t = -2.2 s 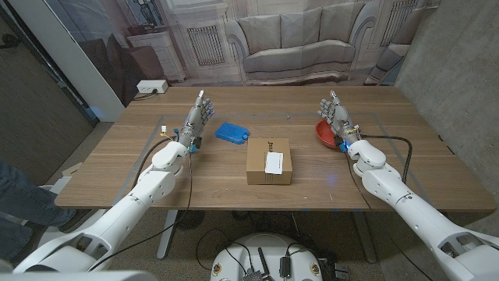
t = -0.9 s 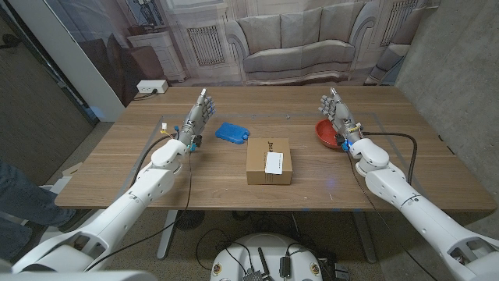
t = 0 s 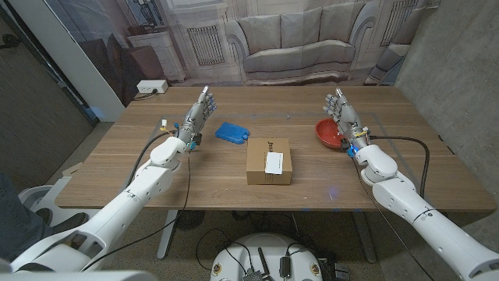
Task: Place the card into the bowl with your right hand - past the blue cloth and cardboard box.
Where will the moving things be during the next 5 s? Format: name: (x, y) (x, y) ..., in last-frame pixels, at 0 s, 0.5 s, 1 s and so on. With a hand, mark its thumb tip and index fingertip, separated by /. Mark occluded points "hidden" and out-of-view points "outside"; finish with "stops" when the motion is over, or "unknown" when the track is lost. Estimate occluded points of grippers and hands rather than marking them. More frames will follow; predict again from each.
right robot hand: (338, 89)/(328, 96) (341, 90)/(330, 96) (344, 91)/(332, 96) (350, 91)/(337, 96) (350, 93)/(336, 96) (349, 96)/(336, 98) (347, 99)/(336, 100) (346, 104)/(336, 103) (346, 108)/(335, 106) (344, 112)/(335, 108) (341, 116)/(335, 109)

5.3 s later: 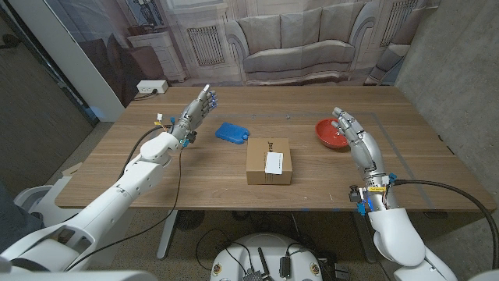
right robot hand: (340, 118)/(335, 109) (337, 122)/(335, 109) (333, 126)/(333, 109) (328, 130)/(330, 112) (323, 134)/(326, 114) (320, 138)/(323, 116) (314, 144)/(319, 121) (310, 151)/(314, 127) (305, 159)/(310, 133) (302, 165)/(306, 137) (302, 168)/(303, 140)

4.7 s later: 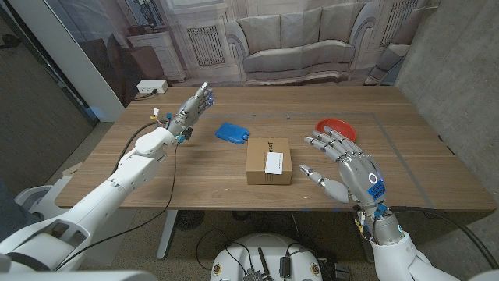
left robot hand: (206, 83)/(211, 91) (205, 83)/(211, 90) (205, 81)/(211, 89) (206, 80)/(211, 87) (207, 79)/(211, 86) (207, 76)/(211, 84) (207, 75)/(211, 82) (207, 71)/(212, 79) (207, 69)/(212, 76) stops
right robot hand: (301, 166)/(305, 138) (303, 169)/(303, 140) (304, 171)/(301, 144) (305, 174)/(299, 148) (306, 176)/(299, 152) (303, 179)/(296, 157) (299, 180)/(293, 158) (297, 180)/(292, 158) (295, 180)/(290, 159) (292, 182)/(286, 162) (289, 184)/(282, 165)

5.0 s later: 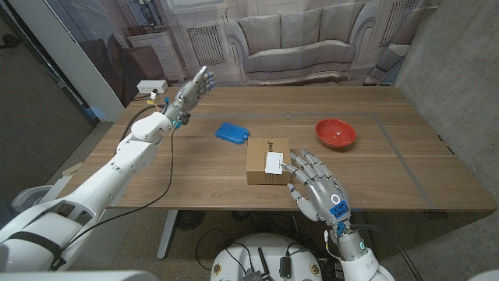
left robot hand: (205, 67)/(211, 73) (204, 66)/(210, 72) (203, 65)/(210, 72) (201, 64)/(208, 71) (199, 64)/(206, 71) stops
right robot hand: (288, 184)/(281, 165) (287, 184)/(280, 165) (285, 183)/(278, 165) (283, 183)/(276, 165) (280, 182)/(274, 165) (280, 182)/(274, 165) (281, 182)/(275, 165) (281, 181)/(275, 165) stops

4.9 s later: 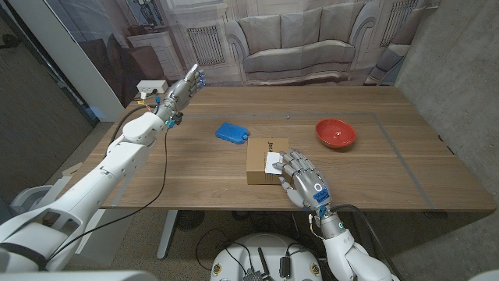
white card: (274, 163) (273, 164) (273, 165) (273, 165) (273, 164) (273, 162) (273, 160) (272, 157) (272, 153) (274, 149) (277, 142)
left robot hand: (196, 65)/(203, 71) (195, 65)/(202, 72) (194, 66)/(201, 73) (192, 67)/(199, 73) (191, 68)/(198, 74) (189, 68)/(196, 74) (188, 66)/(195, 72) (187, 65)/(194, 72) (187, 65)/(194, 71) (186, 67)/(193, 73) (186, 69)/(193, 76)
right robot hand: (280, 177)/(273, 165) (279, 178)/(272, 167) (278, 177)/(272, 168) (277, 174)/(272, 167) (277, 171)/(272, 166) (276, 167)/(272, 163) (275, 162)/(271, 161) (275, 159)/(272, 157) (275, 154)/(272, 153) (276, 148)/(274, 147) (278, 141)/(277, 141)

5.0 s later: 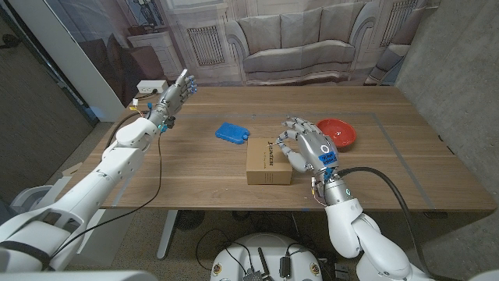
white card: (277, 142) (278, 137) (278, 133) (280, 128) (283, 124) (286, 122) (291, 120) (298, 117) (304, 115) (311, 114) (319, 113)
left robot hand: (186, 69)/(193, 76) (185, 72)/(193, 79) (185, 72)/(193, 79) (184, 71)/(193, 78) (184, 72)/(192, 79) (183, 73)/(192, 80) (182, 73)/(191, 80) (181, 73)/(190, 79) (179, 73)/(188, 79) stops
right robot hand: (278, 141)/(277, 141) (279, 136)/(277, 136) (280, 132)/(279, 131) (282, 128)/(281, 126) (286, 124)/(284, 122) (289, 121)/(287, 119) (294, 117)/(292, 115) (301, 115)/(298, 112) (307, 112)/(305, 109) (313, 111)/(312, 108) (320, 111)/(319, 108)

